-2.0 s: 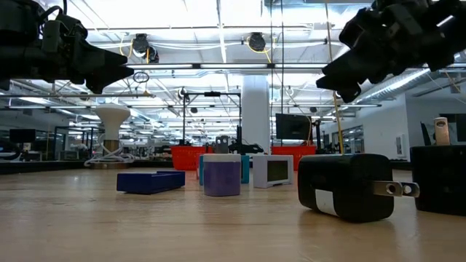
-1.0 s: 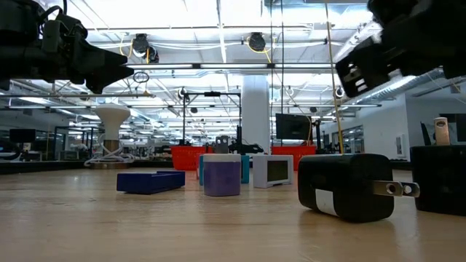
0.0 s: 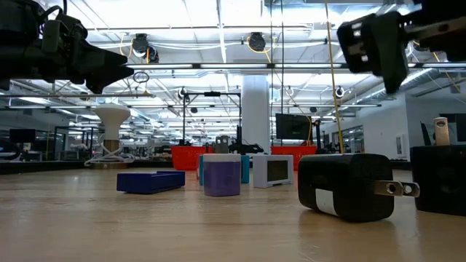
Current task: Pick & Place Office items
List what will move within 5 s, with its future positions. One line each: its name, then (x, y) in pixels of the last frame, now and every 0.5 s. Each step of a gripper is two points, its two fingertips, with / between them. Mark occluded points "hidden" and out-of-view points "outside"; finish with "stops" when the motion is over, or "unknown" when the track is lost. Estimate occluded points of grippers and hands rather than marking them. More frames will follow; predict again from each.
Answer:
black wall charger: (446, 178) (436, 170) (426, 176) (413, 177) (408, 177) (404, 176) (400, 176) (399, 157) (378, 123) (349, 105) (327, 112)
robot's right gripper: outside/(387, 114) outside/(383, 170) outside/(372, 169) (429, 194)/(362, 187) (416, 183)/(356, 180) (409, 184)/(363, 182) (405, 183)/(364, 182) (405, 181)/(367, 180) (377, 120)/(350, 127) (351, 109)/(335, 116) (328, 118)/(319, 124)

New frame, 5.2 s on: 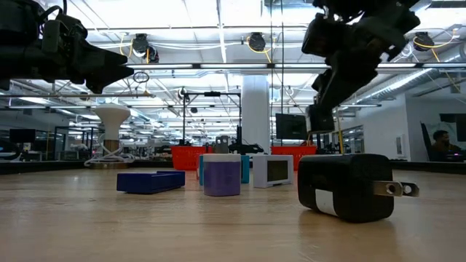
black wall charger: (320, 119) (312, 123) (304, 128) (301, 130) (302, 130) (299, 130) (291, 131) (286, 143) (287, 147) (286, 148) hidden
robot's right gripper: (316, 121)/(311, 126) (300, 129)/(301, 131) (299, 132)/(301, 134) (297, 132)/(300, 133) (298, 130)/(302, 132) (298, 128)/(303, 129) (286, 135)/(291, 136) (281, 155)/(287, 156) (280, 155)/(286, 155) (278, 162)/(284, 162) (278, 164)/(284, 164)

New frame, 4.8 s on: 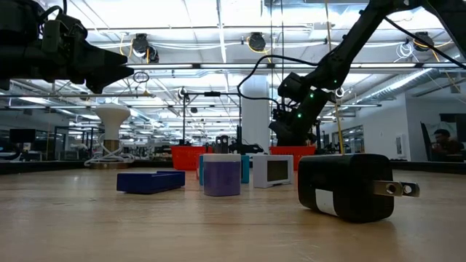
robot's left gripper: (134, 71)/(128, 61) (134, 71)/(128, 60) (134, 71)/(128, 60) (134, 71)/(128, 60) (134, 71)/(128, 60) (134, 71)/(128, 60) (134, 71)/(128, 60) (134, 71)/(128, 60) (134, 71)/(128, 60) (134, 65)/(128, 47) (135, 62)/(128, 39)
robot's right gripper: (278, 164)/(283, 164) (278, 163)/(285, 163) (272, 141)/(279, 142) (261, 97)/(266, 101) (269, 69)/(267, 79) (339, 56)/(327, 70) (385, 43)/(369, 57) (402, 43)/(383, 55) (404, 63)/(386, 72) (399, 42)/(380, 52) (379, 47)/(366, 55)

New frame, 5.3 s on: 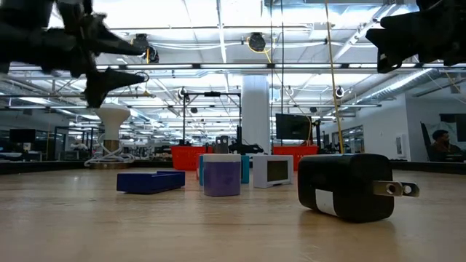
pink wall charger: (206, 171) (206, 171) (206, 171) (206, 171) (206, 171) (206, 171) (219, 124) (229, 102) (236, 90) (241, 81) (244, 76)
teal digital timer: (224, 170) (224, 170) (224, 170) (234, 169) (240, 169) stops
robot's left gripper: (147, 76)/(144, 51) (200, 98)/(212, 81) (191, 147)/(209, 139) (208, 169)/(229, 169) (212, 176)/(232, 178) (215, 178)/(227, 179) (224, 141)/(232, 138) (249, 98)/(257, 92) (251, 93)/(258, 85) (250, 94)/(257, 85) (254, 88)/(261, 78)
robot's right gripper: (380, 48)/(367, 55) (380, 49)/(367, 55) (380, 49)/(367, 55) (379, 51)/(366, 56) (378, 53)/(365, 58) (377, 54)/(364, 58) (351, 82)/(345, 85) (299, 64)/(289, 72) (257, 64)/(243, 75) stops

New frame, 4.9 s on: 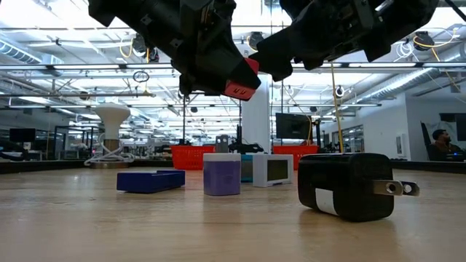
pink wall charger: (242, 79) (248, 68) (249, 65) (250, 63) (257, 68) (272, 96) (286, 130) (288, 141) (292, 143) (295, 145) hidden
robot's left gripper: (251, 93)/(258, 83) (258, 83)/(264, 72) (260, 76)/(267, 66) (259, 77)/(269, 63) (222, 28)/(229, 5) (184, 43)/(191, 26) (173, 73)/(182, 57) stops
robot's right gripper: (256, 62)/(243, 74) (255, 62)/(244, 73) (250, 68)/(242, 77) (250, 69)/(243, 75) (259, 66)/(254, 72) (267, 98)/(269, 99) (283, 134)/(289, 135) (285, 141)/(291, 141) (286, 141)/(292, 140) (290, 152)/(296, 151) (290, 157)/(297, 156)

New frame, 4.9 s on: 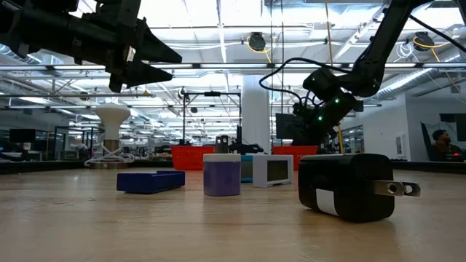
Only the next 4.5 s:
dark blue digital timer: (151, 182) (151, 182) (151, 182) (151, 182) (151, 182) (151, 182) (110, 179) (85, 177) (83, 177) (68, 169)
robot's left gripper: (174, 75)/(183, 58) (174, 75)/(183, 58) (174, 75)/(183, 58) (174, 75)/(183, 56) (194, 53)/(196, 21) (173, 140)/(188, 111) (130, 181)/(145, 174) (80, 147)/(91, 147) (86, 140)/(61, 150) (95, 168)/(76, 180)
robot's right gripper: (290, 157)/(296, 156) (287, 151)/(298, 149) (295, 95)/(298, 103) (337, 34)/(323, 51) (345, 38)/(329, 54) (345, 39)/(329, 54) (343, 40)/(328, 55) (336, 49)/(324, 63) stops

